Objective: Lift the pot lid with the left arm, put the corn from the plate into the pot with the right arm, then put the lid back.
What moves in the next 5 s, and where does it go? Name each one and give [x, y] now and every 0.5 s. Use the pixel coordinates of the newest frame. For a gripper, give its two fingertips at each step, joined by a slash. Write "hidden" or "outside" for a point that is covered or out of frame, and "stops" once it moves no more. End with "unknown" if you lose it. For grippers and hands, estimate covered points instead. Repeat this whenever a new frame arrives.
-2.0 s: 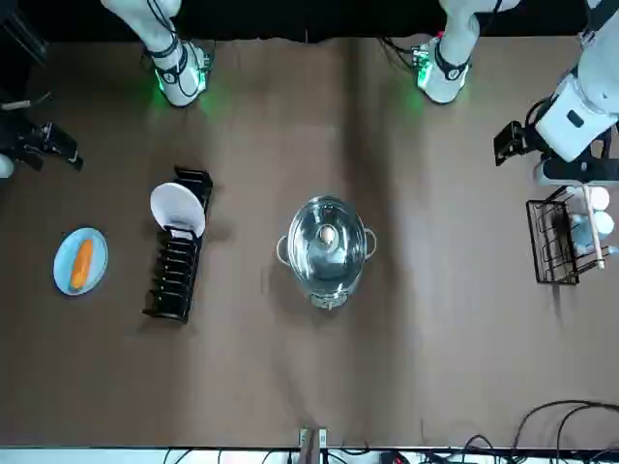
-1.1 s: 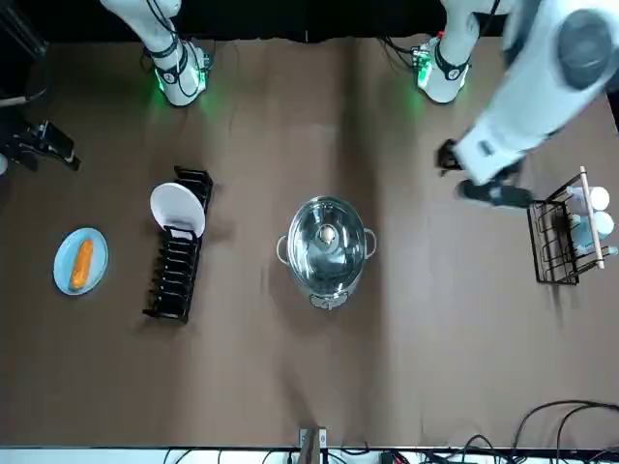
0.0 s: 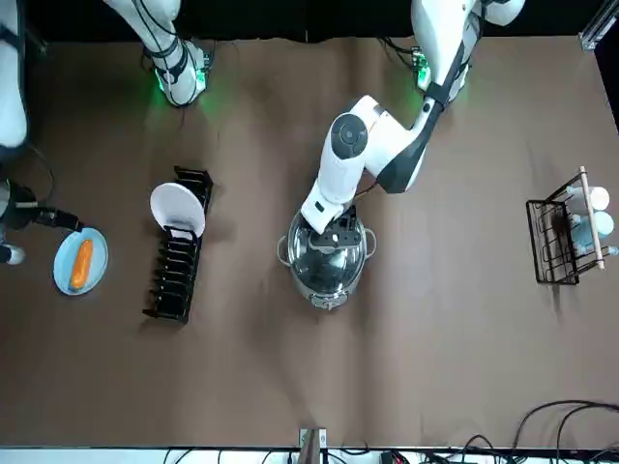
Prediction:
glass pot lid: [327, 244] [327, 244] [327, 244] [327, 243] [332, 241] [336, 239] [358, 237] [430, 238] [479, 236] [491, 233] [493, 232]
orange corn cob: [82, 264] [82, 264] [82, 264] [82, 264] [81, 266] [80, 267] [84, 263] [103, 240] [156, 220] [228, 213] [290, 223]
left gripper: [79, 232]/[83, 225] [85, 249]/[90, 242] [81, 254]/[92, 250] [77, 257]/[94, 256] [76, 260]/[91, 259] [74, 262]/[89, 262] [77, 257]/[92, 257] [95, 233]/[111, 231] [147, 212]/[165, 208] [220, 206]/[240, 202] [282, 218]/[301, 215]
right gripper: [317, 230]/[337, 234] [317, 233]/[337, 235] [319, 233]/[335, 235] [321, 234]/[334, 235] [326, 229]/[339, 231] [332, 225]/[344, 227] [354, 221]/[366, 225] [421, 218]/[431, 226] [470, 218]/[479, 227] [483, 218]/[491, 227] [485, 218]/[493, 227]

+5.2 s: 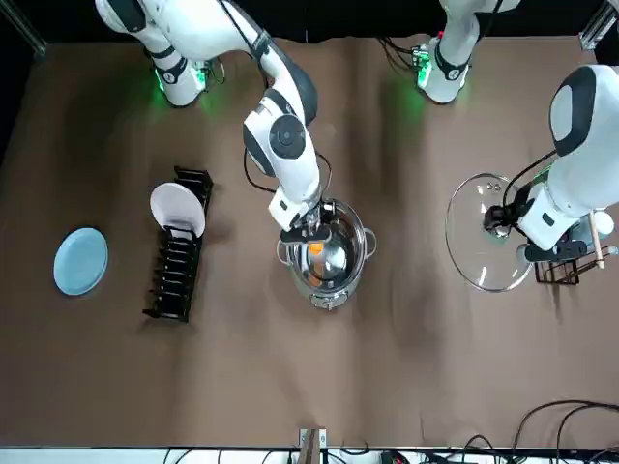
glass pot lid: [493, 232] [492, 232] [492, 232] [491, 231] [491, 231] [490, 231] [476, 236] [420, 238] [364, 236] [343, 237] [334, 239]
orange corn cob: [315, 227] [323, 240] [324, 245] [325, 249] stops
left gripper: [308, 222]/[326, 220] [315, 234]/[331, 232] [316, 239]/[333, 237] [317, 243]/[334, 242] [316, 243]/[337, 241] [313, 241]/[339, 238] [307, 240]/[331, 236] [264, 251]/[285, 246] [188, 254]/[205, 245] [145, 240]/[158, 230] [116, 222]/[125, 212]
right gripper: [486, 218]/[493, 227] [485, 218]/[492, 227] [484, 218]/[492, 227] [484, 218]/[491, 227] [484, 218]/[491, 227] [482, 219]/[490, 228] [467, 222]/[476, 230] [410, 219]/[420, 227] [355, 220]/[367, 225] [336, 223]/[348, 227] [328, 226]/[340, 230]

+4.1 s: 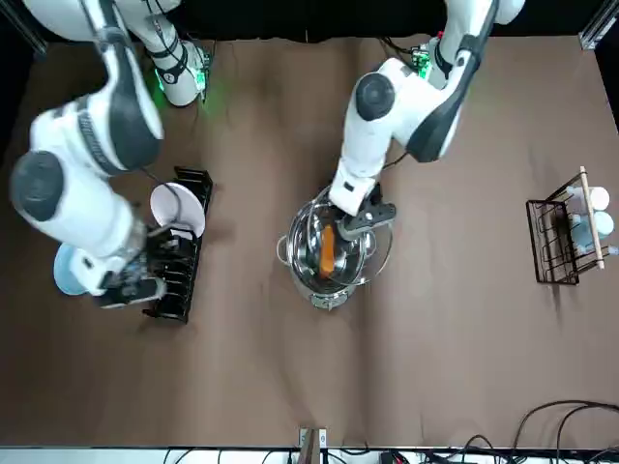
glass pot lid: [349, 236] [340, 238] [332, 240] [326, 241] stops
left gripper: [166, 254]/[182, 244] [137, 235]/[149, 225] [108, 217]/[116, 207] [88, 193]/[92, 183] [88, 170]/[92, 160] [82, 169]/[86, 159] [72, 165]/[76, 155] [61, 156]/[65, 147] [50, 148]/[54, 139] [55, 151]/[59, 142] [61, 156]/[64, 146]
right gripper: [341, 220]/[354, 225] [333, 224]/[346, 228] [325, 227]/[338, 230] [320, 229]/[333, 232] [320, 230]/[333, 233] [319, 232]/[335, 235] [327, 230]/[342, 235] [339, 226]/[353, 234] [352, 222]/[363, 232] [399, 203]/[407, 214] [455, 178]/[460, 190]

